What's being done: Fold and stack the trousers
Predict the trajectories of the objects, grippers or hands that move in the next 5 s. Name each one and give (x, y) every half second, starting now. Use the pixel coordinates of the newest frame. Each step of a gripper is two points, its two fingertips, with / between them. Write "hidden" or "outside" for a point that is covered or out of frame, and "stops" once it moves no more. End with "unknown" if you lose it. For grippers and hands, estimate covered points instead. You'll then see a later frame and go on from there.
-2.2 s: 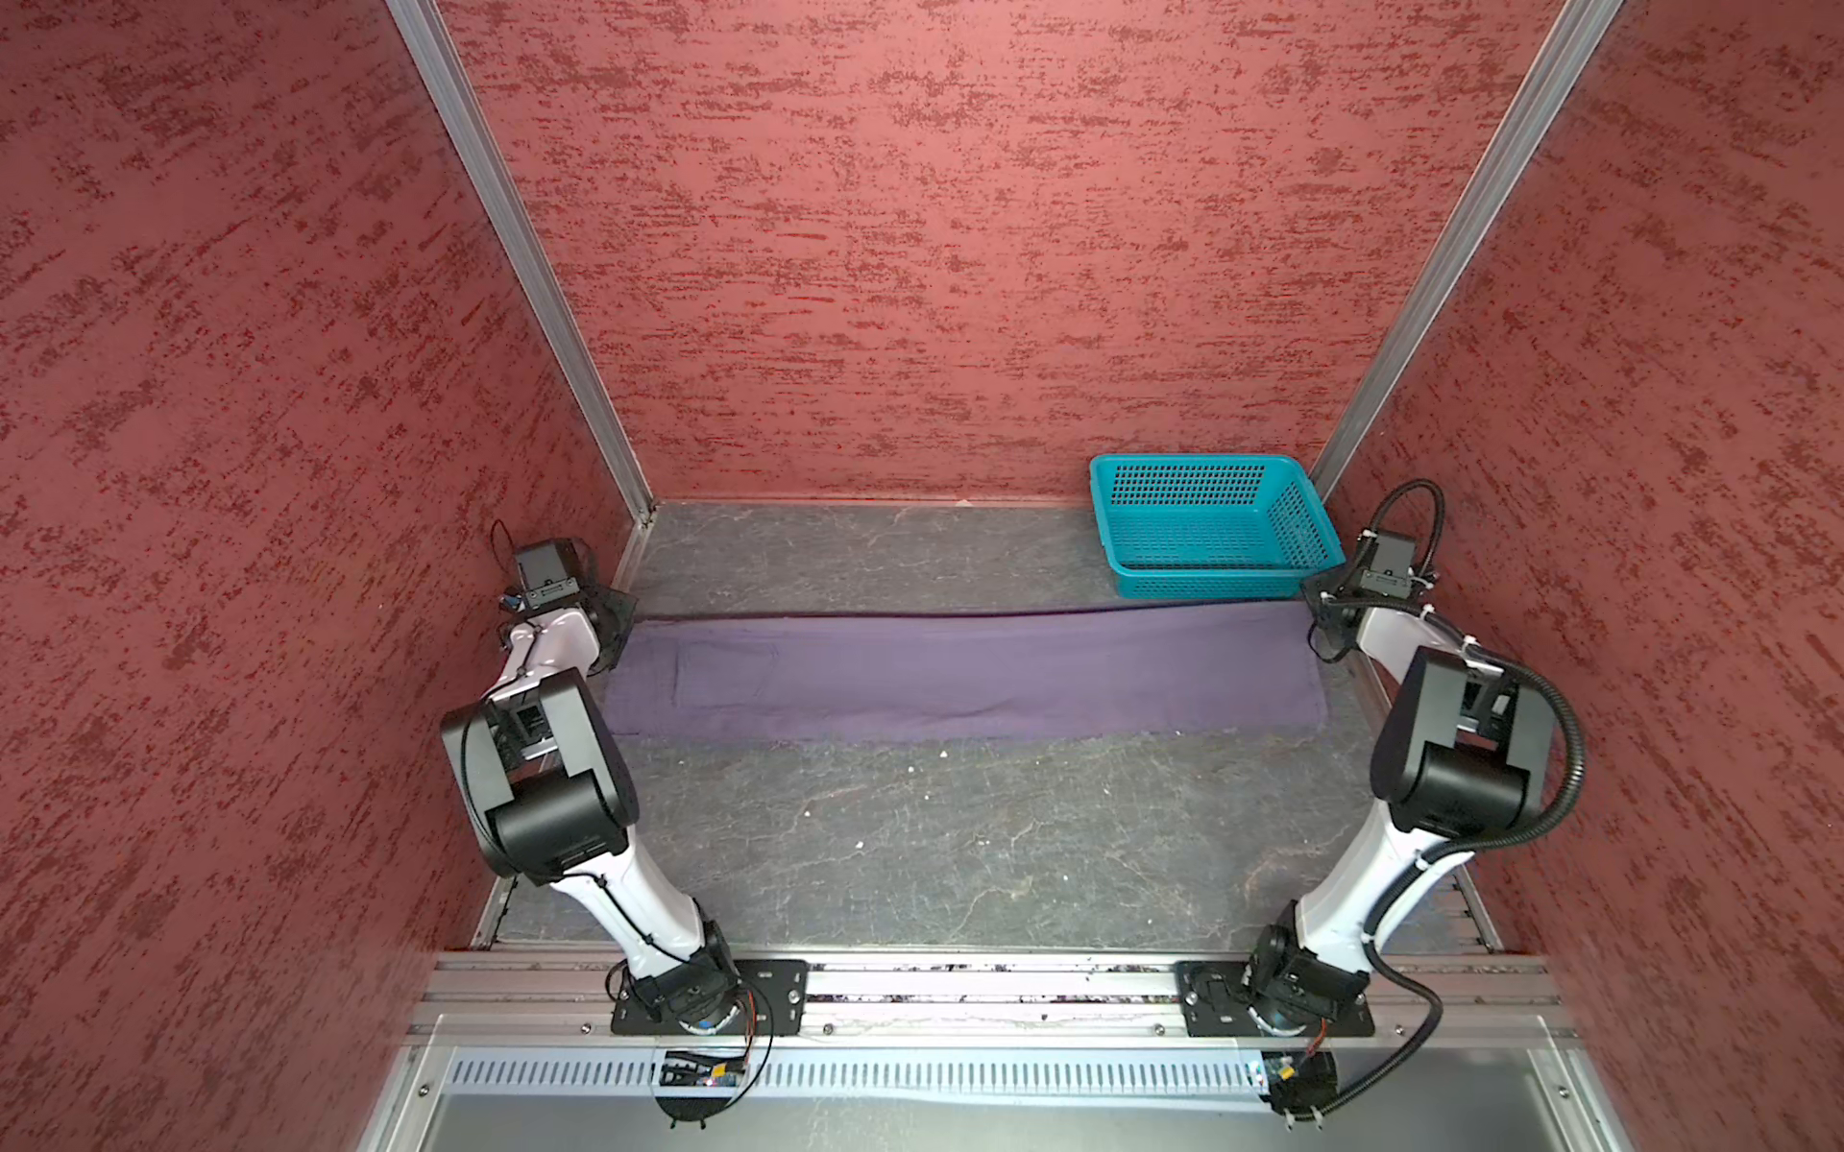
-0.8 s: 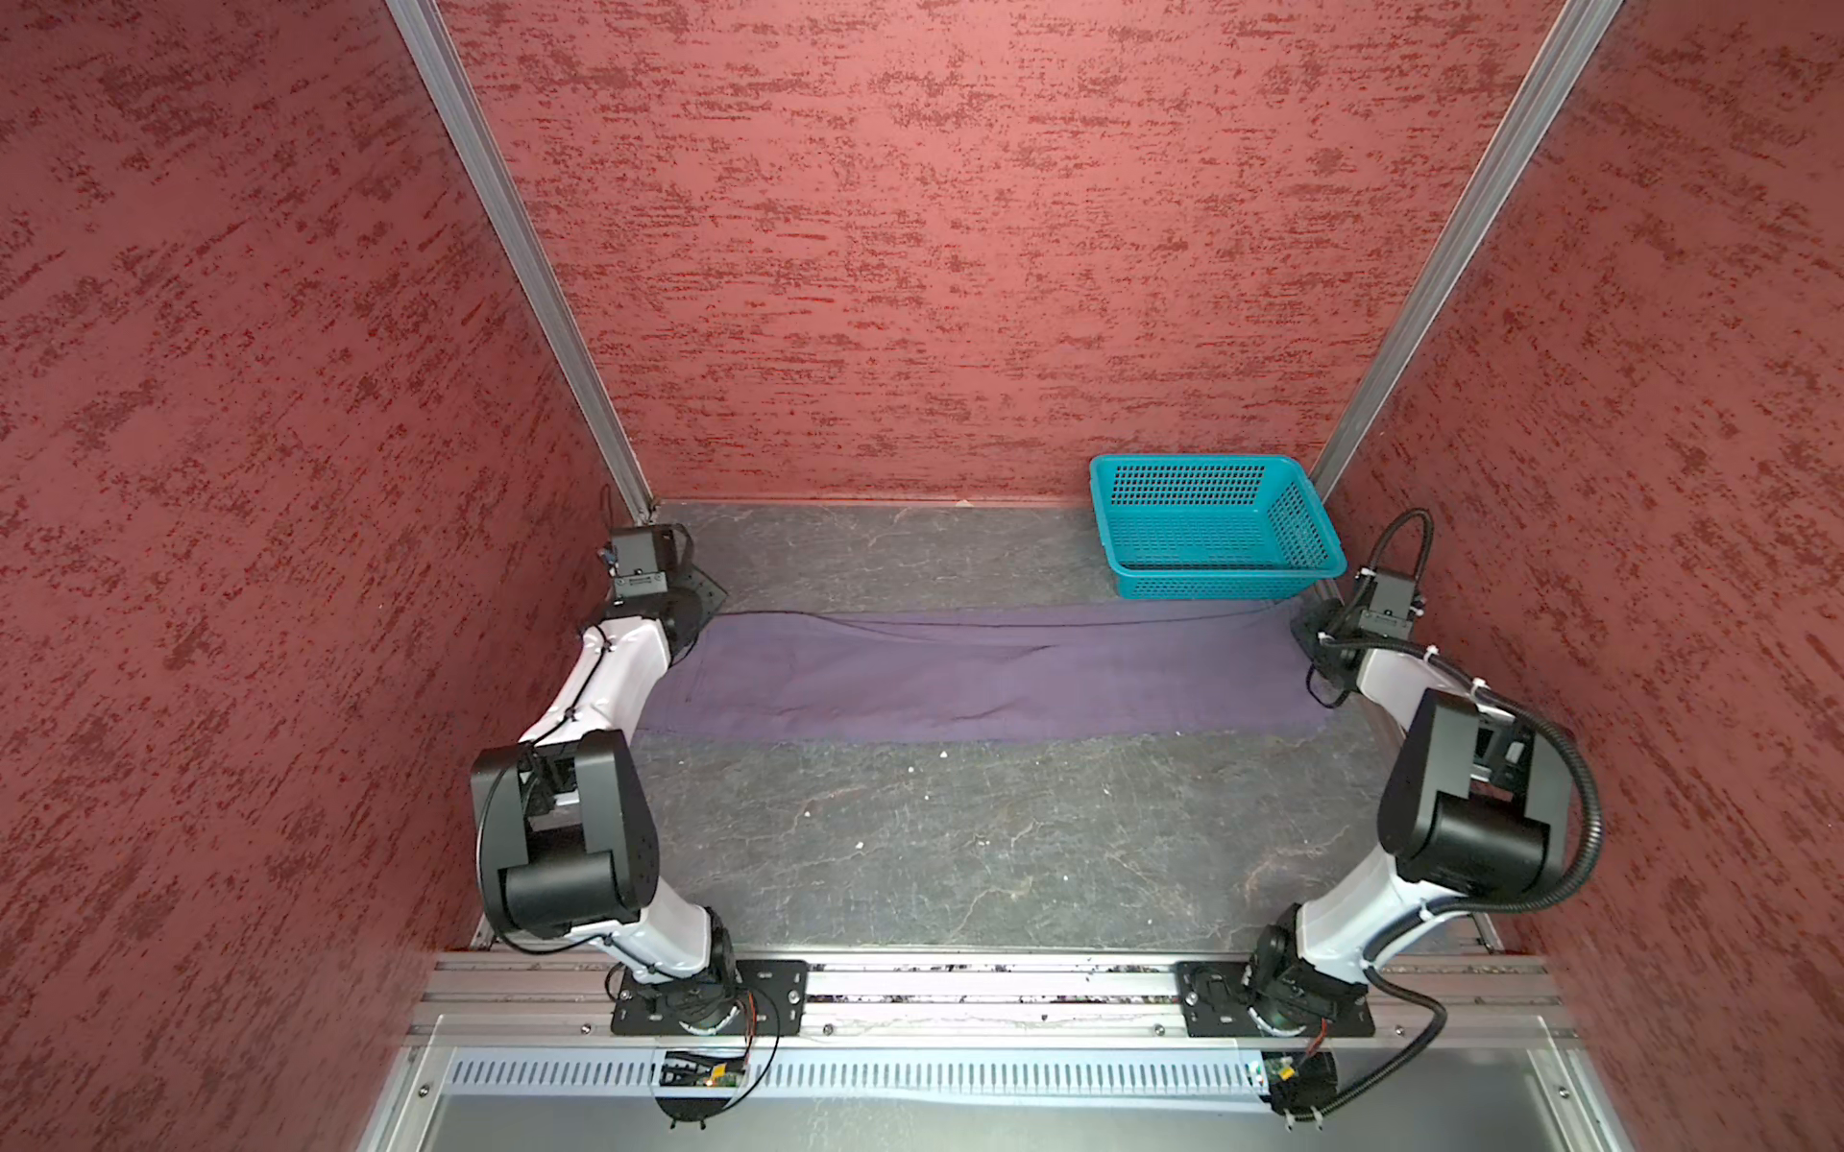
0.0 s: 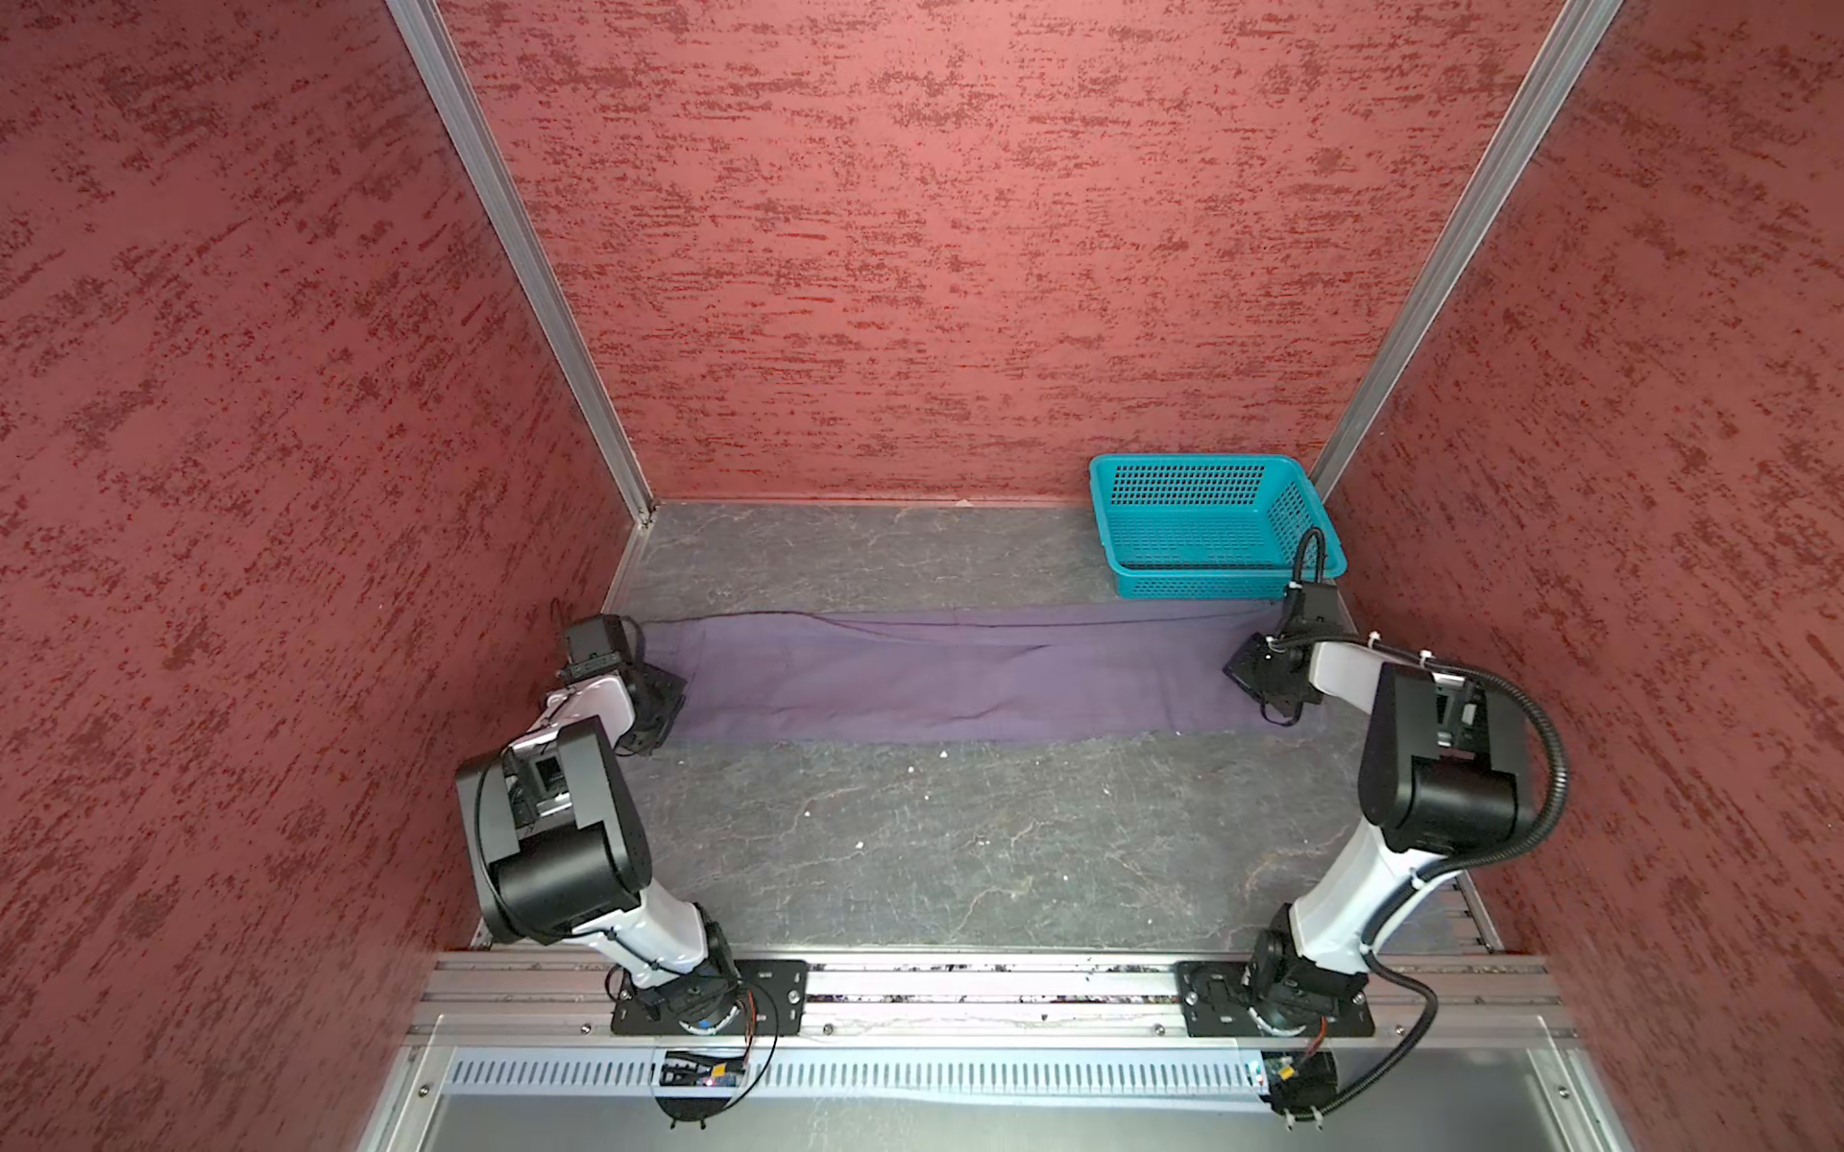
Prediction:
purple trousers: (968, 674) (959, 683) (959, 683) (909, 705) (896, 711) (902, 713) (926, 717) stops
robot's left gripper: (668, 717)/(674, 705) (684, 655)/(695, 642) (772, 709)/(800, 682) (678, 745)/(692, 717) (736, 697)/(755, 672) (825, 680)/(843, 665) (894, 677)/(912, 665) (950, 636)/(970, 626) (1146, 685)/(1170, 685) (1186, 760)/(1210, 764) (1166, 747)/(1188, 748)
robot's right gripper: (1240, 680)/(1241, 681) (1241, 723)/(1242, 723) (1214, 696)/(1216, 698) (1213, 705)/(1213, 706) (1212, 688)/(1213, 688) (1224, 717)/(1225, 717) (1281, 731)/(1283, 732) (1308, 709)/(1325, 728) (1282, 754)/(1319, 795) (1276, 771)/(1298, 801) (1279, 759)/(1281, 761)

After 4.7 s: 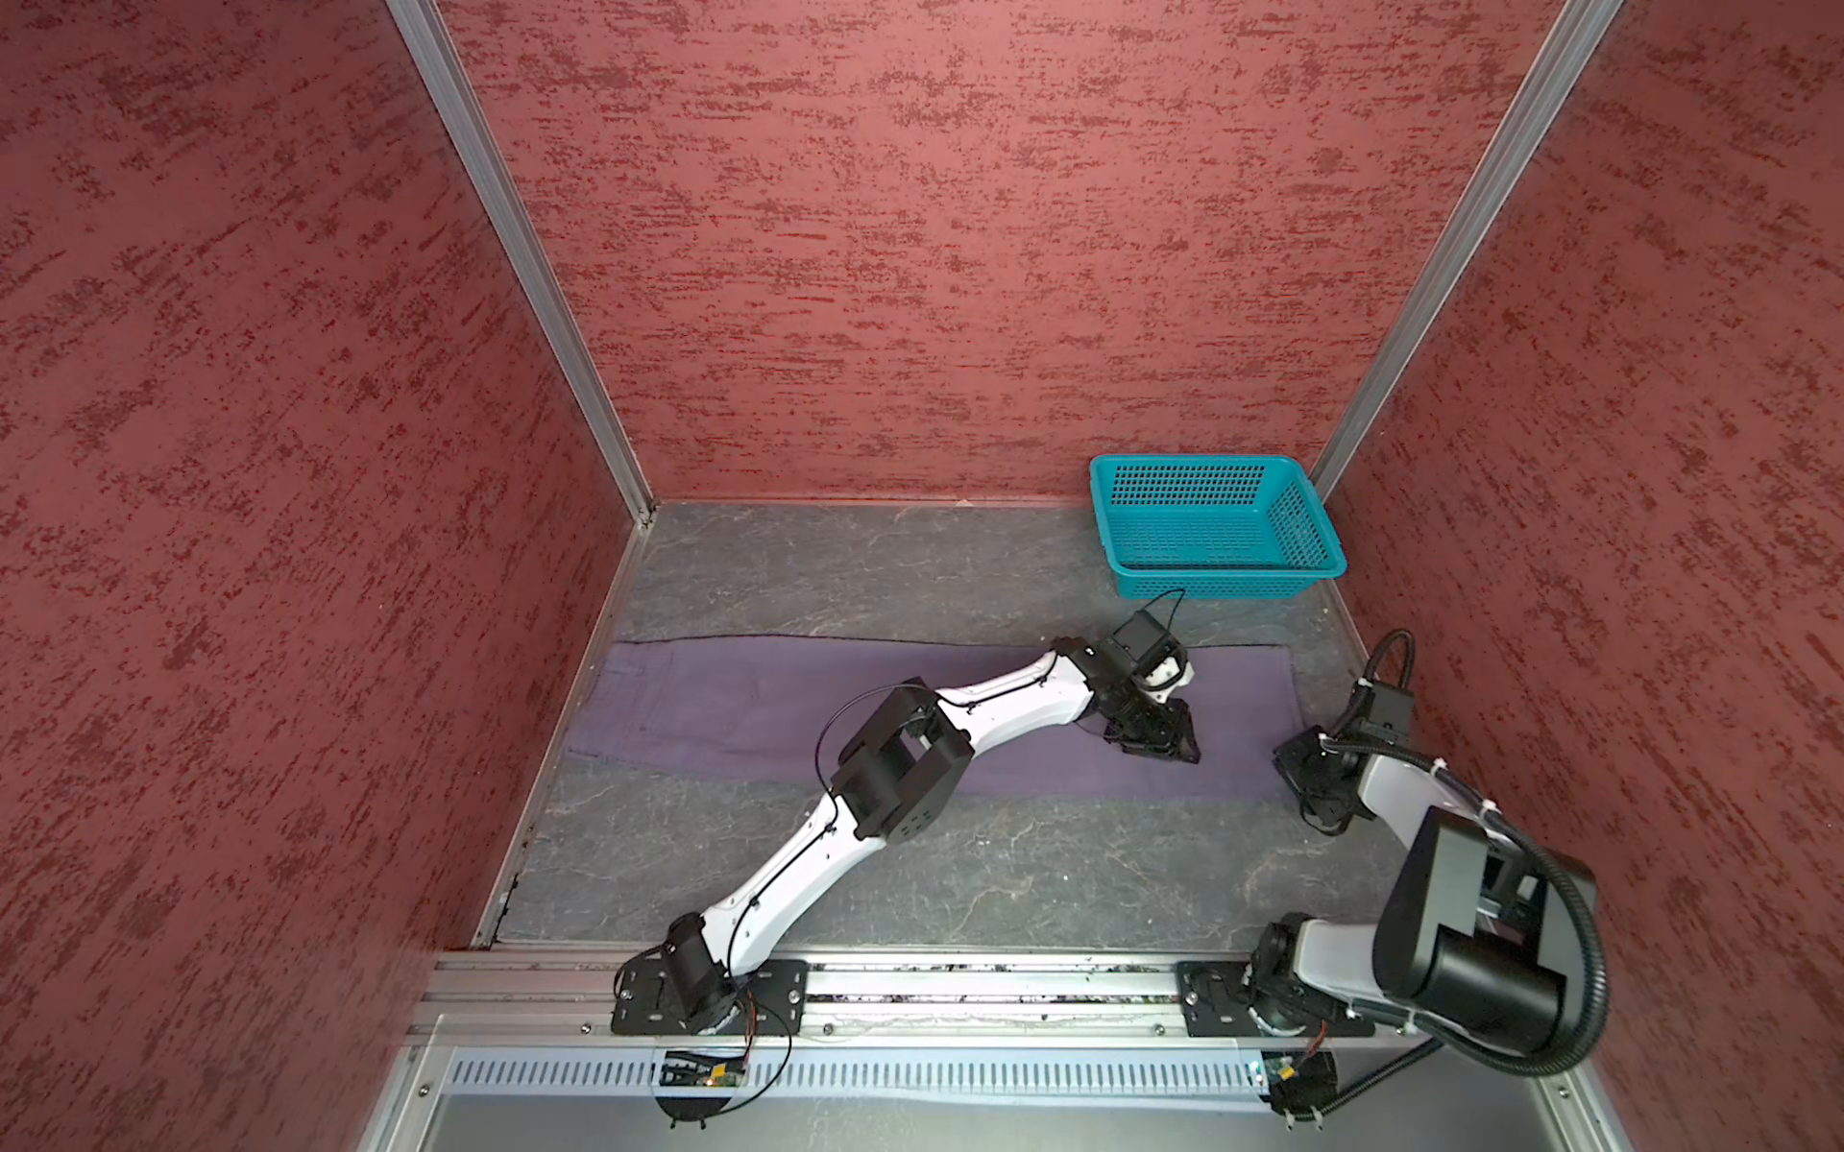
purple trousers: (939, 717) (937, 714) (929, 714) (907, 714) (870, 714) (859, 714) (847, 713) stops
robot's left gripper: (1176, 757)/(1199, 759) (1160, 746)/(1182, 746) (1111, 708)/(1127, 703) (1009, 642)/(1021, 634) (893, 642)/(903, 631) (832, 674)/(843, 661) (833, 732)/(843, 719) (834, 728)/(846, 714) (839, 718)/(867, 692) (923, 680)/(972, 672) (920, 703)/(975, 727)
robot's right gripper: (1277, 764)/(1290, 783) (1282, 761)/(1283, 763) (1296, 699)/(1298, 701) (1221, 658)/(1223, 659) (1100, 650)/(1102, 651) (1028, 677)/(1030, 677) (979, 683)/(981, 683) (939, 716)/(941, 716) (908, 763)/(926, 754) (1023, 659)/(1058, 653) (1113, 682)/(1141, 693)

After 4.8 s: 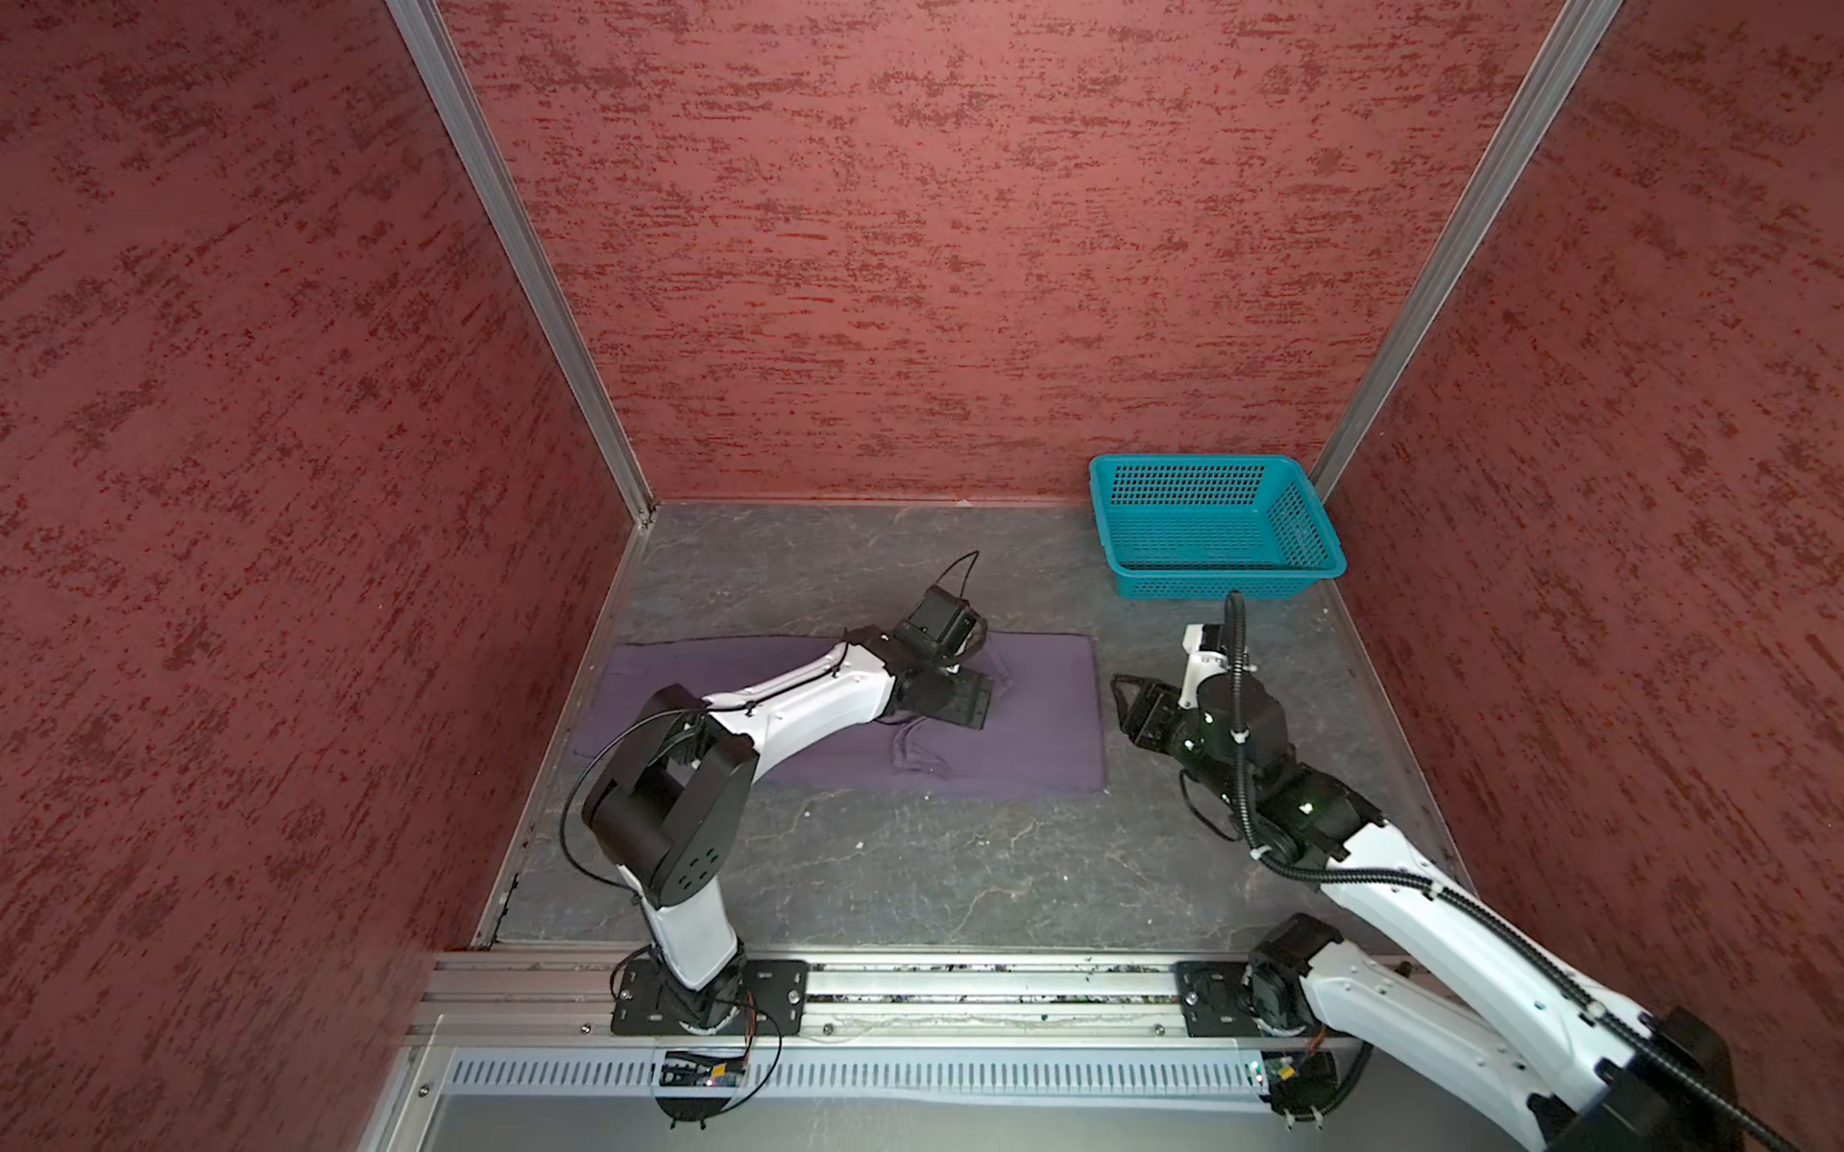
robot's left gripper: (927, 692)/(984, 706) (932, 703)/(970, 725) (910, 693)/(920, 694) (938, 678)/(941, 677) (894, 669)/(895, 667) (869, 678)/(871, 675) (785, 716)/(807, 679) (839, 728)/(867, 700) (837, 767)/(872, 743) (821, 765)/(854, 747) (848, 759)/(853, 756)
robot's right gripper: (1111, 681)/(1141, 690) (1108, 686)/(1134, 699) (1105, 689)/(1129, 702) (1103, 691)/(1125, 703) (1100, 693)/(1121, 704) (1094, 702)/(1115, 714) (1077, 717)/(1111, 735) (1037, 721)/(1065, 733) (1029, 720)/(1055, 731) (1032, 724)/(1054, 733) (1045, 734)/(1061, 741)

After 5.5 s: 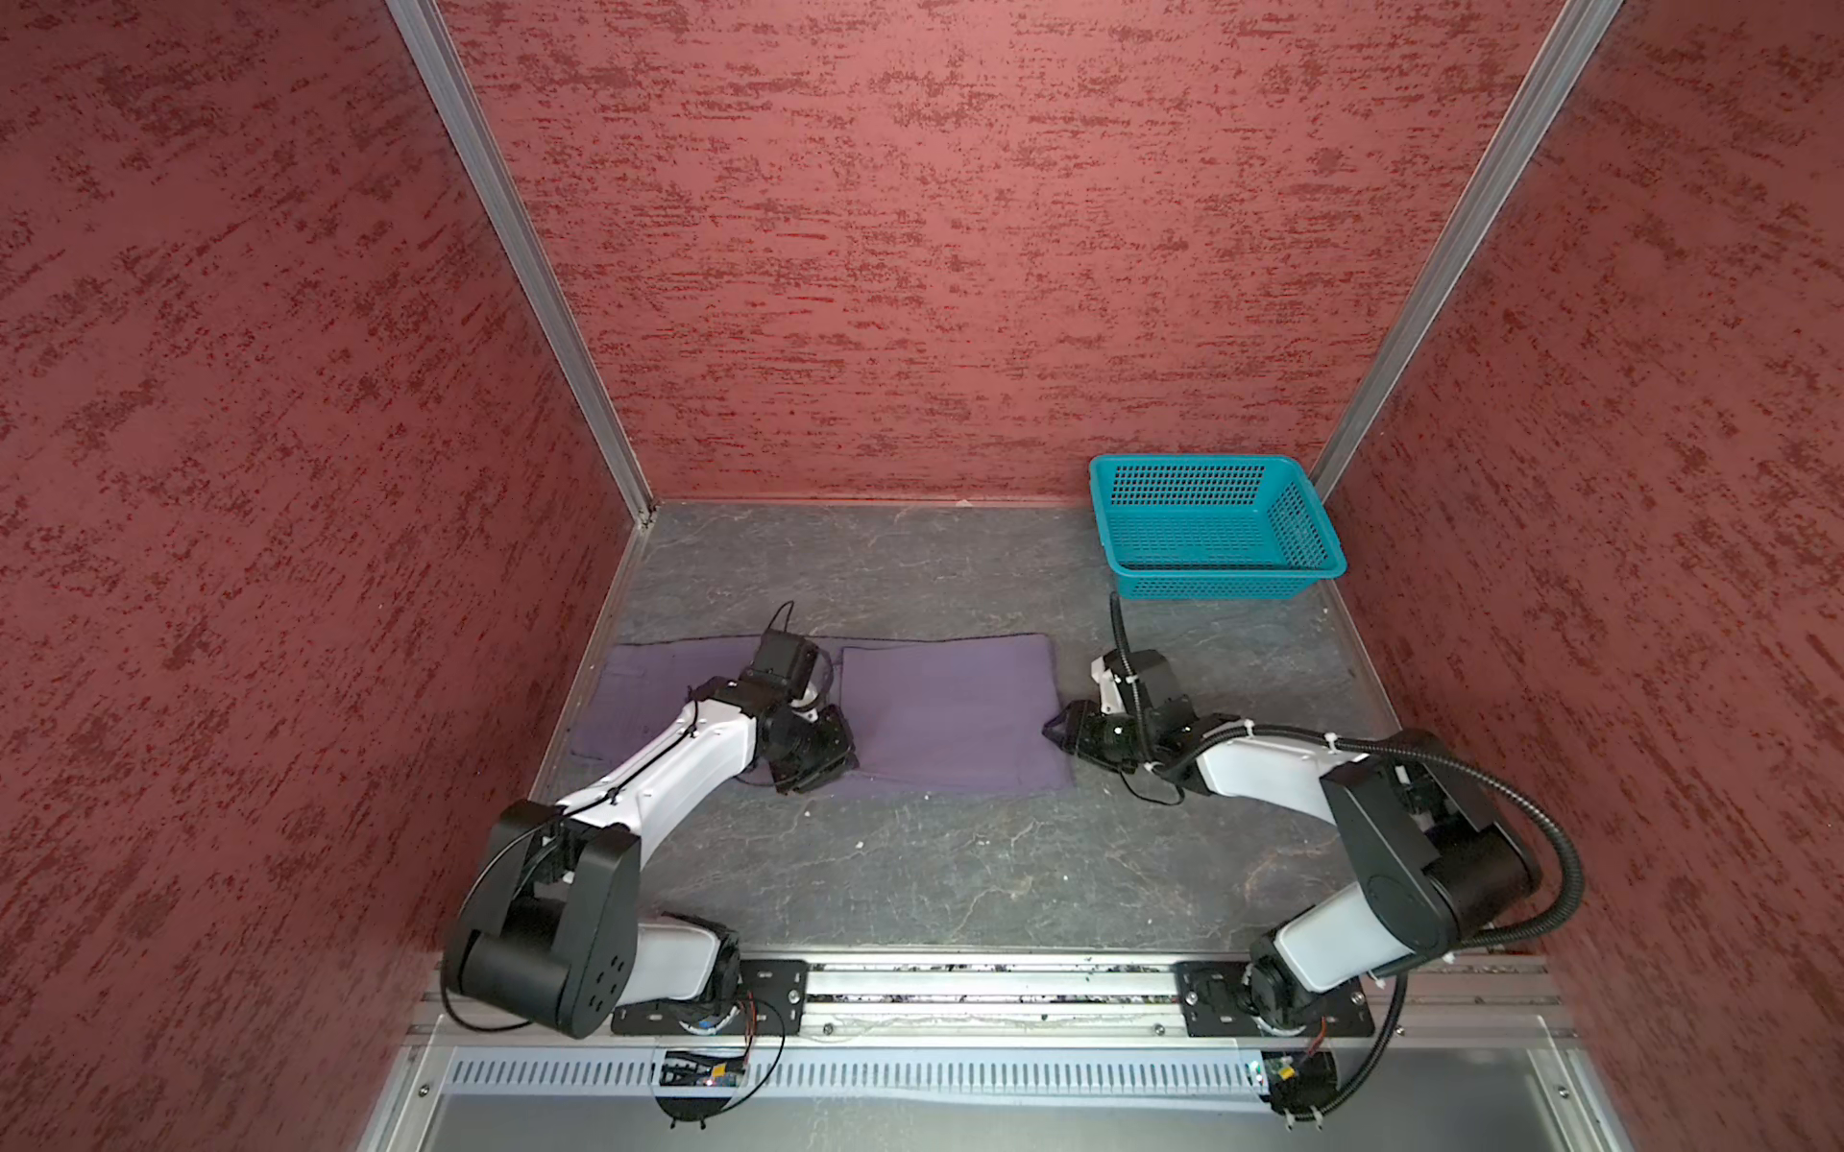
purple trousers: (824, 711) (830, 708) (854, 713) (955, 714) (1093, 708) (1070, 703) (1036, 709) (1014, 718) (1009, 715) (1011, 703) (1011, 700)
robot's left gripper: (845, 773)/(857, 764) (824, 728)/(851, 704) (822, 711)/(849, 685) (818, 716)/(844, 690) (810, 747)/(838, 721) (842, 747)/(869, 723) (835, 743)/(862, 718) (835, 754)/(862, 729) (832, 757)/(863, 728) (865, 713)/(896, 689) (899, 708)/(923, 694)
robot's right gripper: (1043, 731)/(1068, 741) (1043, 732)/(1065, 741) (1061, 730)/(1063, 731) (1194, 707)/(1197, 708) (1292, 631)/(1294, 632) (1167, 602)/(1170, 604) (1040, 614)/(1043, 614) (959, 652)/(961, 653) (903, 689)/(927, 689) (965, 669)/(981, 668) (1064, 691)/(1080, 696)

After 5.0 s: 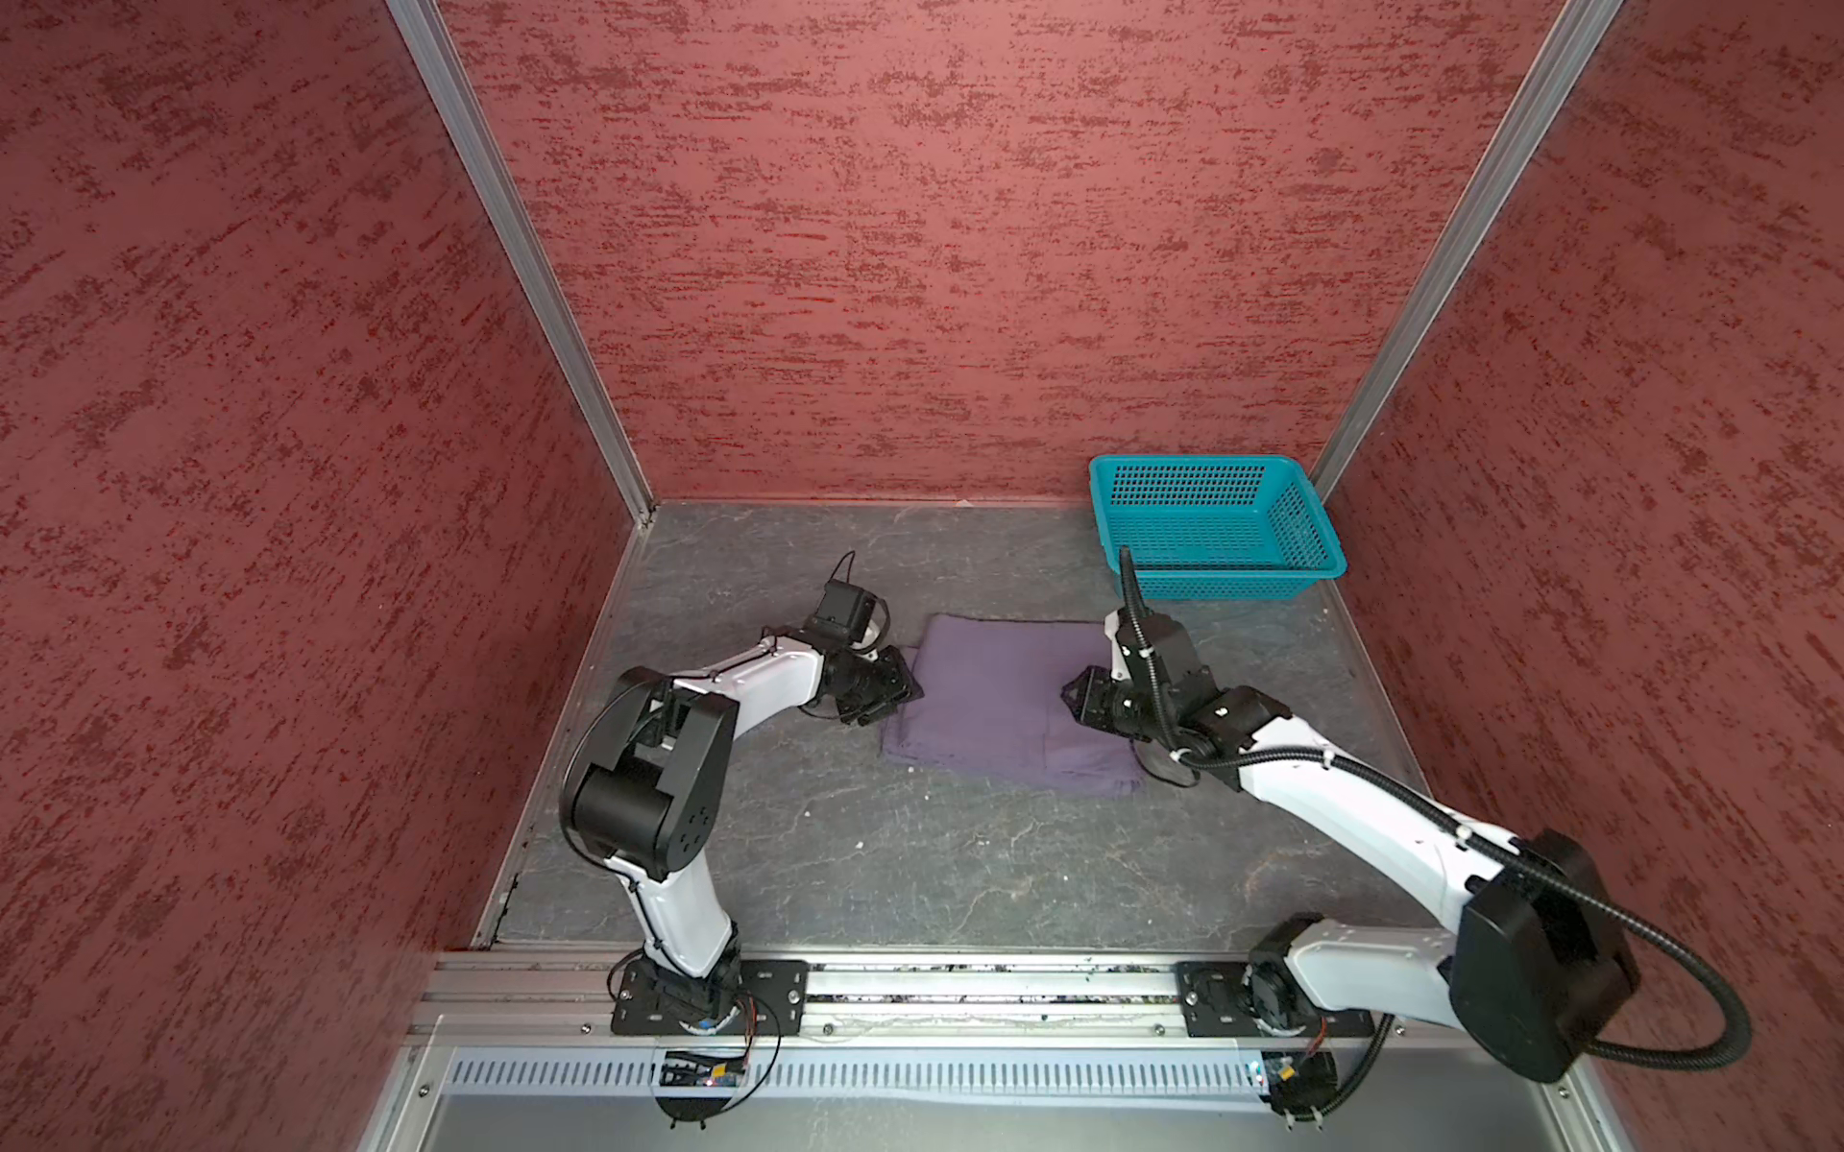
purple trousers: (1011, 700) (1011, 700) (982, 708) (977, 711) (965, 723) (965, 724) (963, 727) (908, 717) (836, 714) (836, 711) (809, 646)
robot's left gripper: (899, 708)/(923, 694) (918, 695)/(920, 694) (879, 732)/(881, 730) (853, 733)/(855, 732) (838, 735)/(874, 708) (827, 740)/(864, 713) (840, 747)/(869, 725) (796, 671)/(832, 646) (826, 738)/(874, 721) (836, 748)/(878, 725) (820, 681)/(853, 651)
robot's right gripper: (1064, 691)/(1080, 696) (1065, 690)/(1080, 695) (1061, 695)/(1077, 701) (1060, 704)/(1076, 710) (1059, 705)/(1078, 711) (1063, 723)/(1096, 731) (1097, 761)/(1114, 766) (1021, 739)/(1033, 743) (980, 716)/(1004, 722) (1074, 679)/(1107, 691) (1092, 680)/(1127, 693)

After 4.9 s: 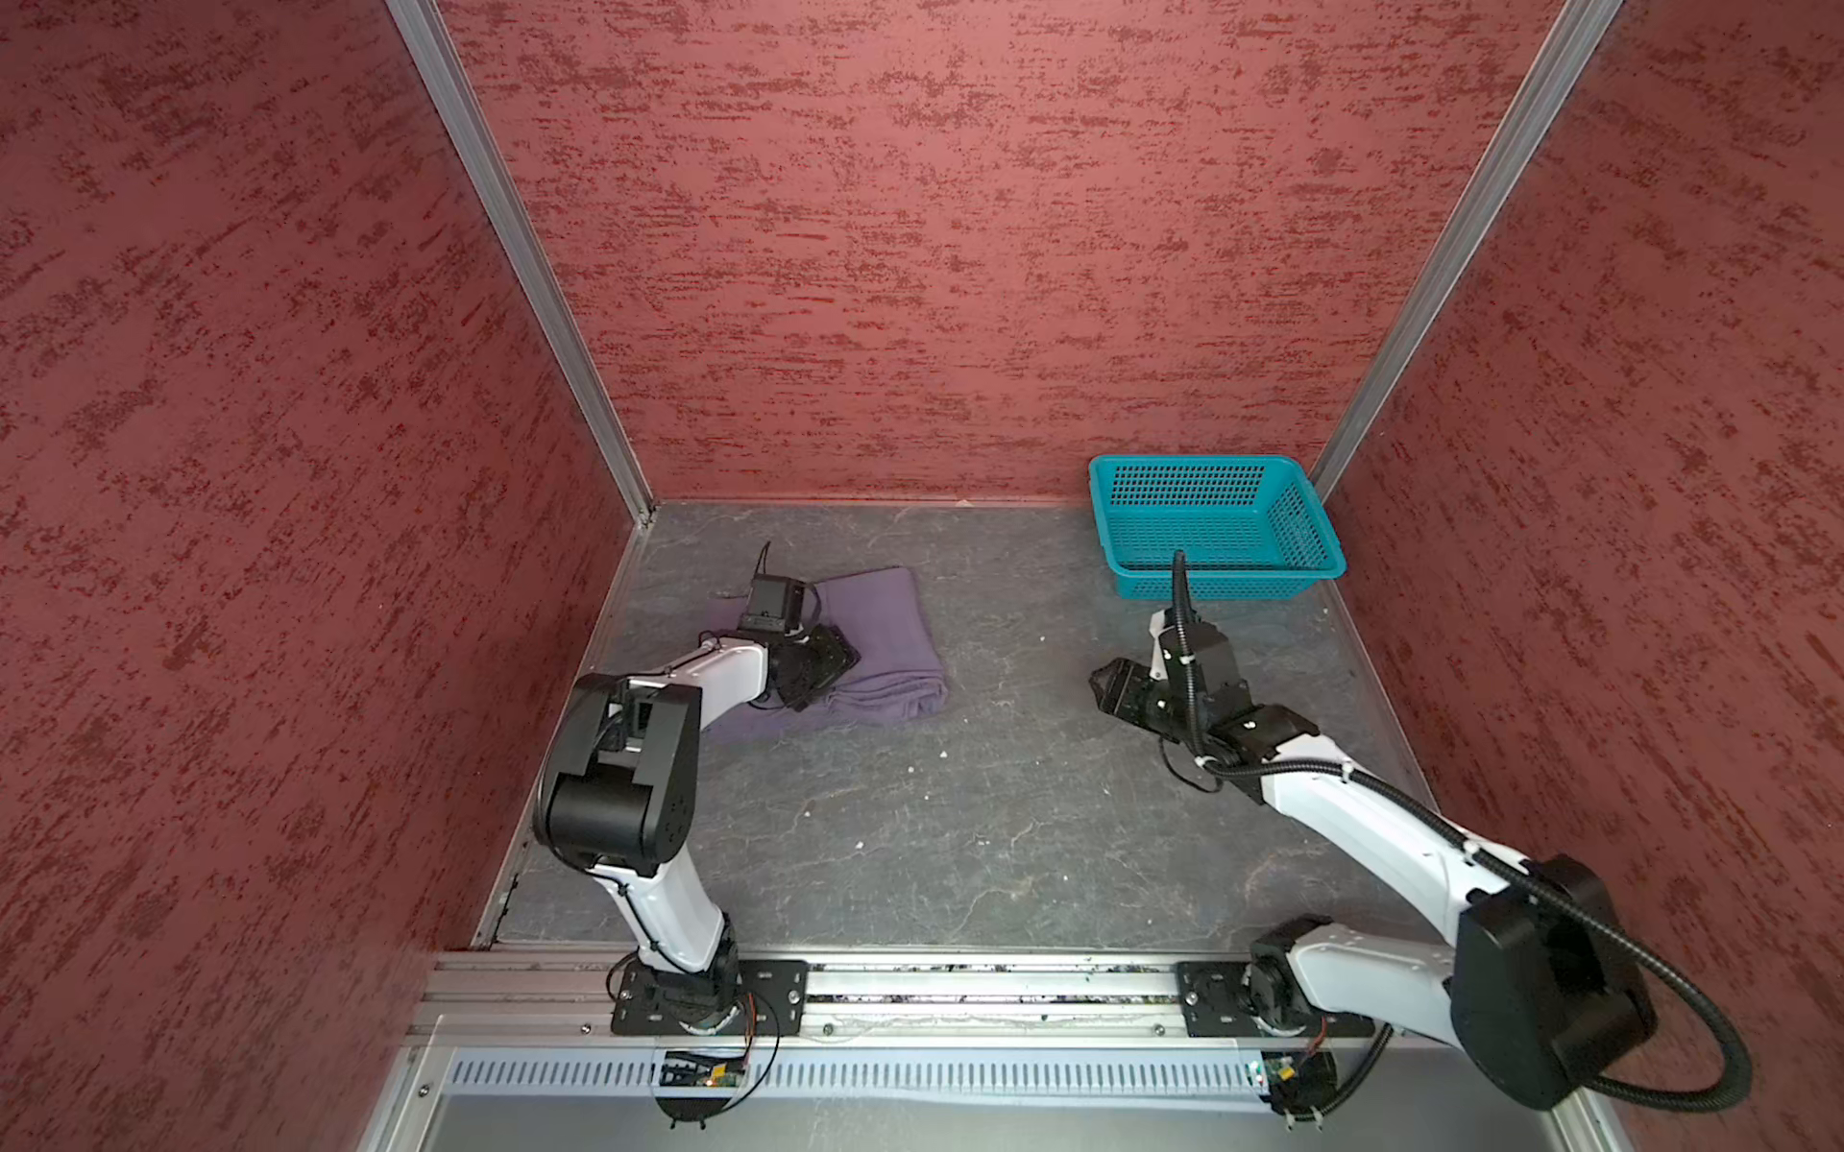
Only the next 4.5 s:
purple trousers: (812, 651) (785, 616) (758, 613) (755, 613) (746, 602) (728, 576) (757, 574) stops
robot's left gripper: (823, 687)/(857, 658) (785, 651)/(815, 617) (761, 646)/(792, 612) (806, 677)/(843, 650) (815, 671)/(825, 662) (802, 634)/(808, 629) (847, 621)/(853, 617) (832, 624)/(837, 621) (804, 632)/(829, 613) (763, 581)/(815, 543)
robot's right gripper: (1093, 677)/(1128, 690) (1092, 688)/(1127, 702) (1087, 689)/(1122, 704) (1091, 684)/(1124, 698) (1096, 687)/(1129, 701) (1092, 697)/(1124, 711) (1087, 689)/(1118, 704) (1091, 686)/(1123, 700) (1091, 688)/(1122, 702) (1130, 632)/(1168, 643)

